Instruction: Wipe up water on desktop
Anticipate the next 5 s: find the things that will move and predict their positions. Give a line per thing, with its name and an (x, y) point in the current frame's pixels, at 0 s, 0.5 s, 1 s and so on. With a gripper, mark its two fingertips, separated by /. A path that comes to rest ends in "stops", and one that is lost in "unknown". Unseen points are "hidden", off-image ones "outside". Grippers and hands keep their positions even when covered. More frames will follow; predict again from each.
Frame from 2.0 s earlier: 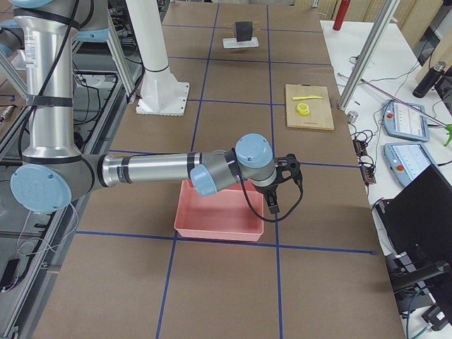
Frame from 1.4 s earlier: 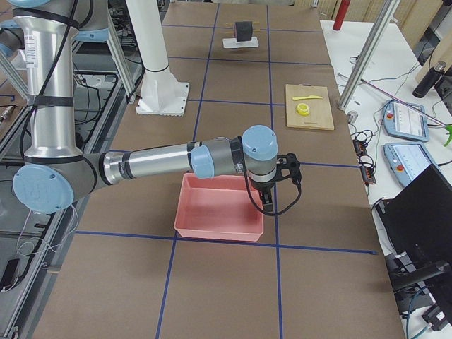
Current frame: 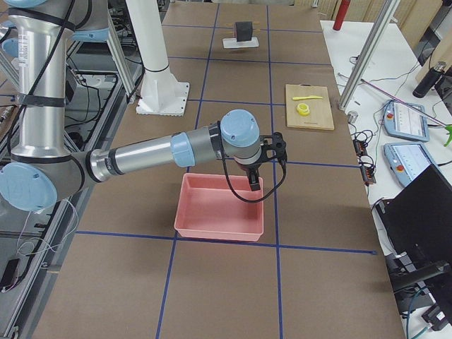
dark gray cloth: (244, 31) (244, 31) (244, 31) (244, 31) (244, 31) (243, 31) (243, 31) (243, 30) (246, 26) (254, 44) (259, 56)
robot's left gripper: outside outside/(249, 0) (243, 8)/(245, 10) (239, 16)/(243, 19) (237, 20)/(240, 22) (238, 23)/(241, 25) (239, 25)/(240, 25) (239, 24)/(239, 24) (248, 18)/(248, 18) (260, 30)/(260, 30) (258, 52)/(258, 52)
robot's right gripper: (250, 158)/(255, 183) (248, 151)/(251, 176) (245, 153)/(247, 177) (244, 157)/(246, 180) (243, 159)/(246, 182) (243, 159)/(246, 182) (243, 159)/(246, 181) (244, 158)/(247, 181) (253, 144)/(256, 165) (257, 105)/(259, 124) (245, 79)/(248, 95)

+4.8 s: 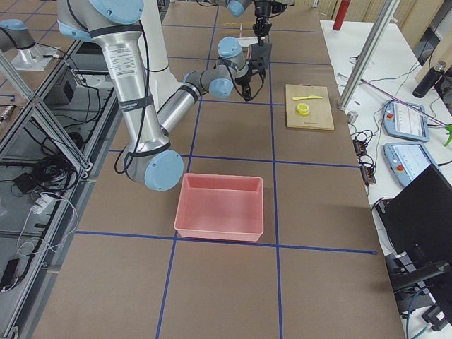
dark gray cloth: (260, 55) (256, 59) (253, 63) (249, 67) (248, 68) (240, 88) (229, 115) (227, 126) (233, 121) (237, 116) (236, 117)
robot's left gripper: (259, 45)/(259, 45) (257, 57)/(257, 57) (252, 60)/(253, 60) (248, 60)/(248, 60) (246, 61)/(247, 61) (248, 57)/(254, 57) (260, 43)/(271, 41) (267, 37)/(277, 36) (265, 35)/(276, 34) (266, 35)/(276, 34) (269, 32)/(278, 31)
robot's right gripper: (249, 85)/(251, 102) (241, 73)/(245, 88) (235, 69)/(240, 82) (235, 69)/(238, 78) (236, 71)/(237, 71) (233, 68)/(233, 69) (223, 94)/(223, 95) (219, 130)/(219, 131) (226, 114)/(226, 115) (228, 114)/(228, 115) (224, 136)/(224, 137)

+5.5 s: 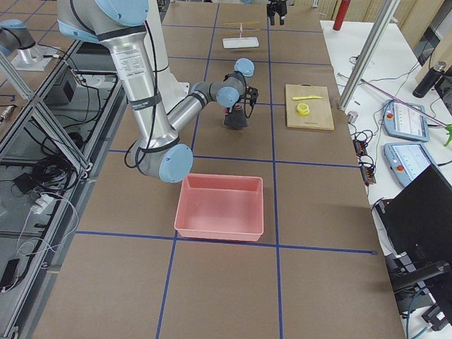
dark gray cloth: (235, 119) (236, 120) (237, 121) (237, 122) (238, 116) (234, 132) (227, 157) (221, 179) (219, 190) (217, 202) (215, 213)
robot's left gripper: (271, 27)/(279, 27) (272, 27)/(280, 26) (274, 23)/(282, 23) (276, 18)/(283, 18) (275, 11)/(279, 13) (272, 5)/(271, 11) (270, 3)/(269, 9) (270, 1)/(269, 8) (269, 1)/(268, 8) (263, 3)/(261, 10) outside/(257, 5)
robot's right gripper: (227, 108)/(227, 109) (229, 119)/(229, 120) (227, 132)/(227, 133) (229, 116)/(229, 117) (229, 106)/(229, 106) (228, 122)/(227, 123) (219, 145)/(219, 146) (209, 178)/(209, 179) (209, 193)/(208, 206) (215, 190)/(214, 212) (224, 189)/(223, 210)

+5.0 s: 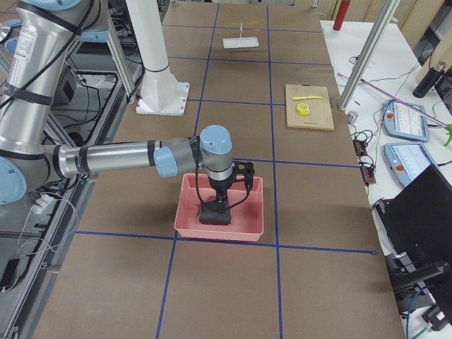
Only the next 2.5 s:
robot's left gripper: (259, 0)/(257, 5) outside/(252, 1) outside stops
robot's right gripper: (224, 189)/(222, 211) (228, 189)/(227, 210) (232, 190)/(235, 211) (236, 192)/(240, 213) (235, 195)/(239, 215) (232, 189)/(237, 210)

